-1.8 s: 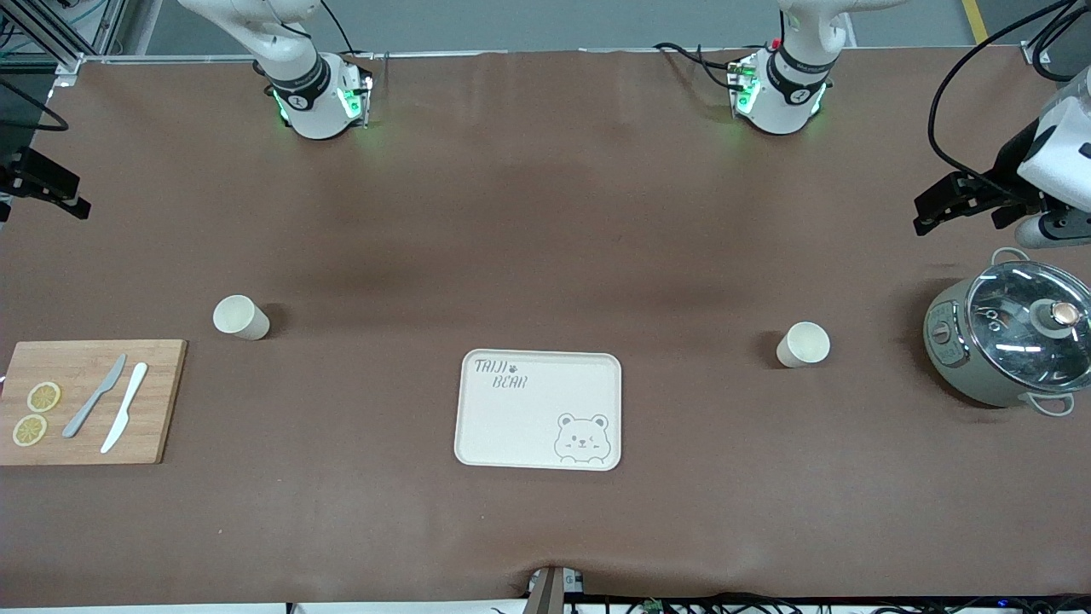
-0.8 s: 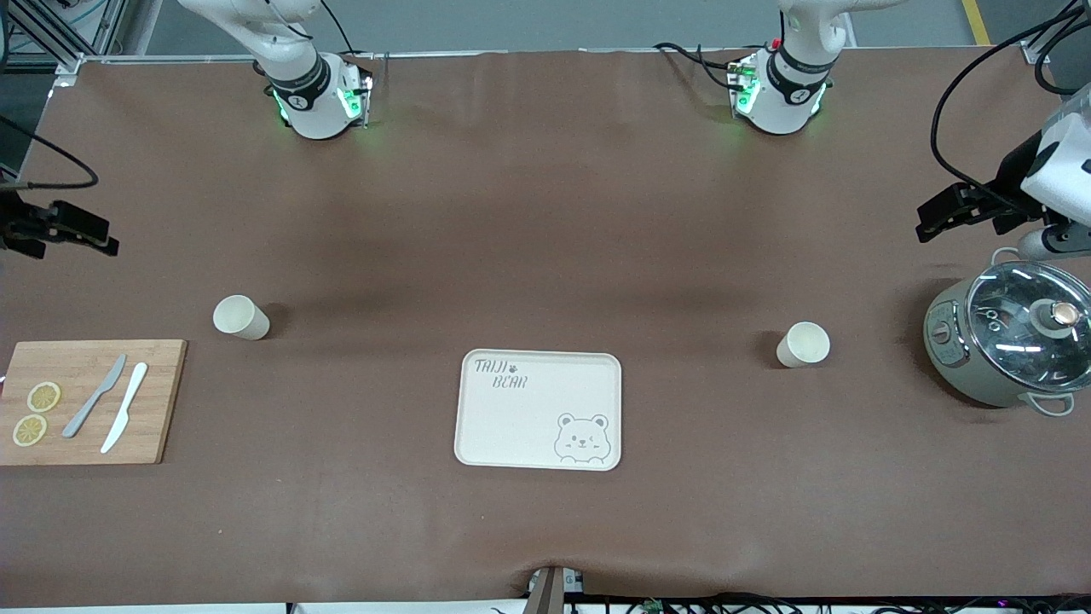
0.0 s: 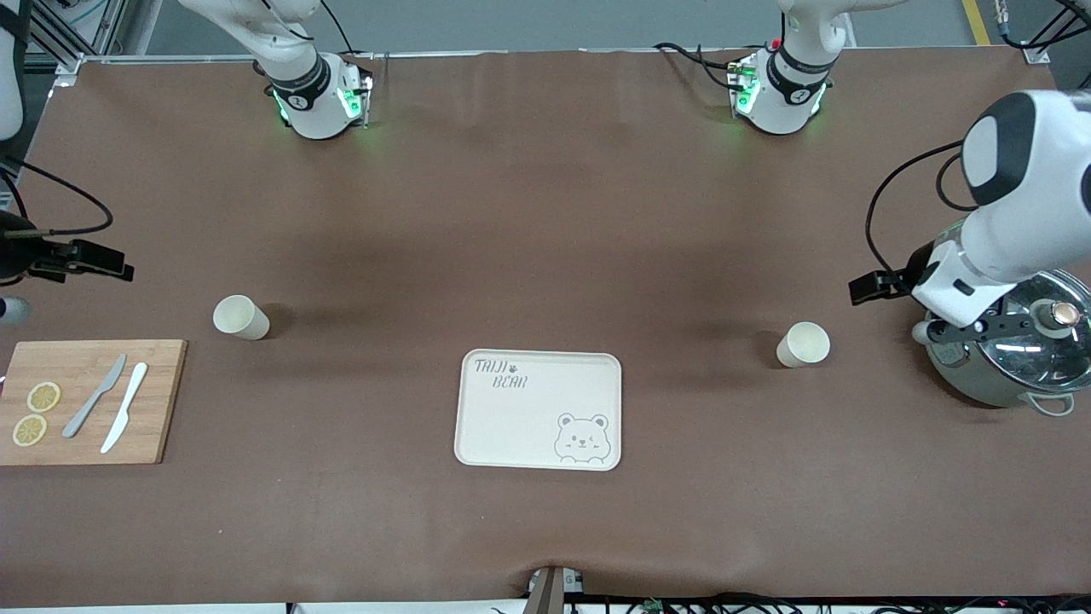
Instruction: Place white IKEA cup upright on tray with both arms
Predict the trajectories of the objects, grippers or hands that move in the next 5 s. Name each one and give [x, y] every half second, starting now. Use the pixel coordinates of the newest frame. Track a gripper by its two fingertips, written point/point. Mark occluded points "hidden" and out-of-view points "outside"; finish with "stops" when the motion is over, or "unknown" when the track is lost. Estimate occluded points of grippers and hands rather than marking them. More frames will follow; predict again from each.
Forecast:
white cup: [803, 345] [803, 345] [803, 345] [803, 345] [803, 353] [758, 363] [707, 373] [621, 383] [602, 387] stops
robot's left gripper: [854, 301]/[911, 296] [824, 329]/[871, 324] [812, 344]/[846, 340] [813, 345]/[829, 343] [822, 352]/[823, 352] [813, 364]/[815, 364] [729, 371]/[730, 371] [632, 378]/[633, 378] [618, 385]/[619, 384] [607, 396]/[626, 388] [669, 420]/[715, 399]
robot's right gripper: [69, 277]/[130, 275] [78, 295]/[130, 303] [80, 322]/[129, 332] [98, 335]/[145, 345] [116, 329]/[164, 335] [127, 332]/[173, 338] [164, 333]/[207, 339] [179, 320]/[221, 326] [183, 312]/[225, 318] [201, 309]/[227, 312] [221, 309]/[222, 309]

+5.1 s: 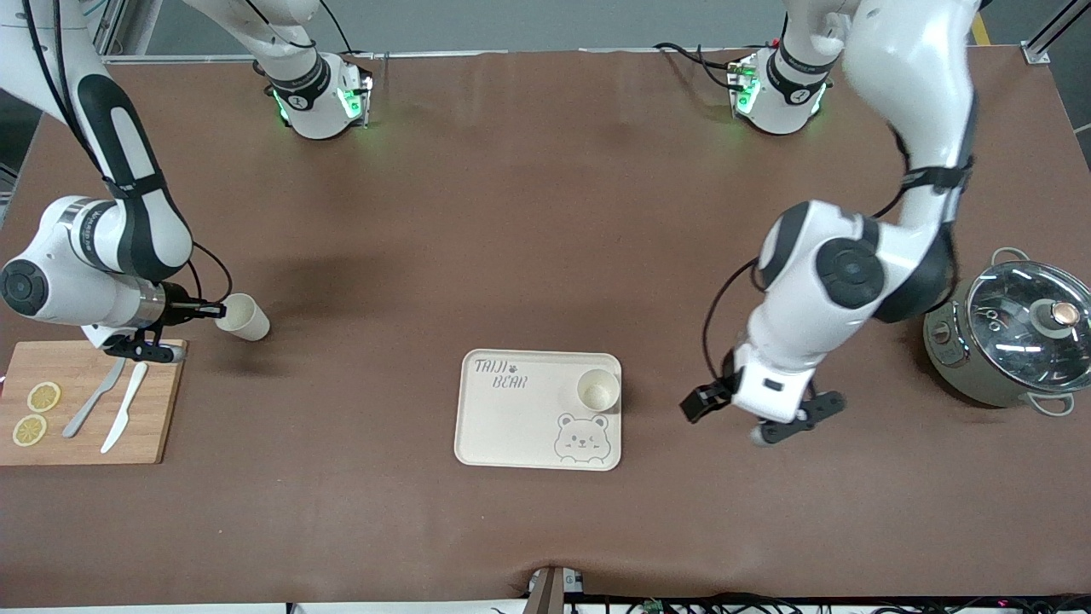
white cup: [242, 317] [257, 329] [318, 345] [379, 361] [435, 375] [451, 376] [468, 376] [482, 377] stops
robot's left gripper: [693, 418]/[740, 397] [820, 422]/[874, 404] [961, 400]/[1021, 382] [1036, 349]/outside [1038, 319]/outside [1036, 288]/outside [1014, 279]/[1078, 258] [960, 276]/[1027, 263] [945, 275]/[1012, 263] stops
robot's right gripper: [220, 310]/[221, 311] [236, 321]/[237, 321] [274, 342]/[275, 342] [352, 353]/[353, 354] [430, 361]/[430, 362] [464, 364]/[464, 365] [472, 358]/[479, 367] [447, 364]/[472, 398] [351, 359]/[378, 402] [243, 328]/[283, 366] [105, 285]/[159, 309]

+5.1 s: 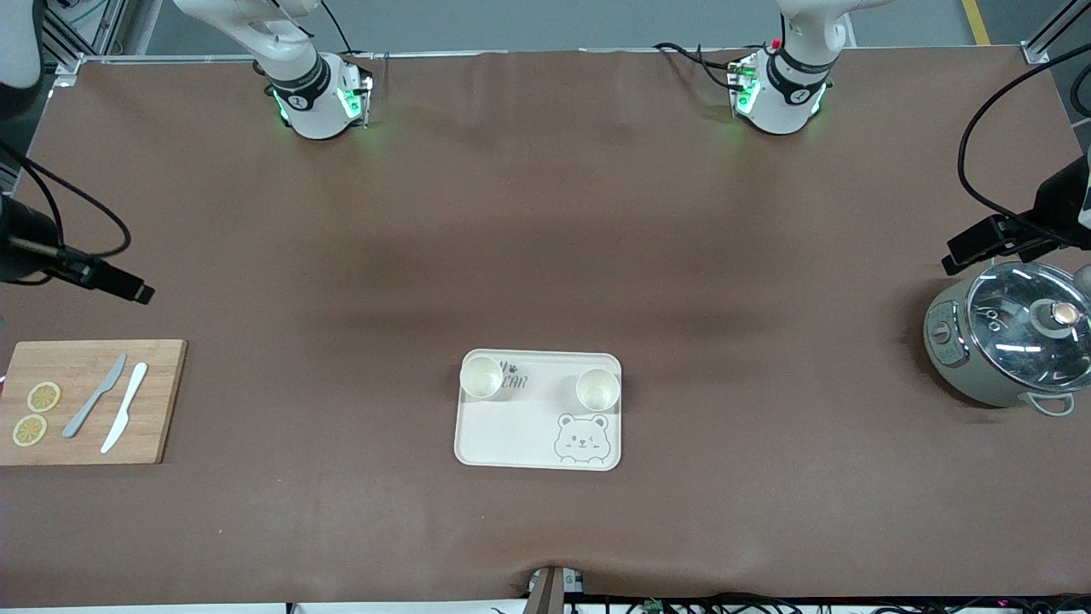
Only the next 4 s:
robot's left gripper: [948, 269]/[1017, 257] [911, 225]/[985, 218] [903, 195]/[977, 188] [912, 196]/[986, 189] [909, 197]/[981, 190] [908, 197]/[981, 190] [910, 197]/[983, 191] [909, 205]/[982, 200] [916, 208]/[990, 203]
robot's right gripper: [90, 274]/[148, 296] [29, 227]/[98, 229] [37, 220]/[106, 220] [33, 208]/[104, 207] [22, 203]/[94, 203] stops

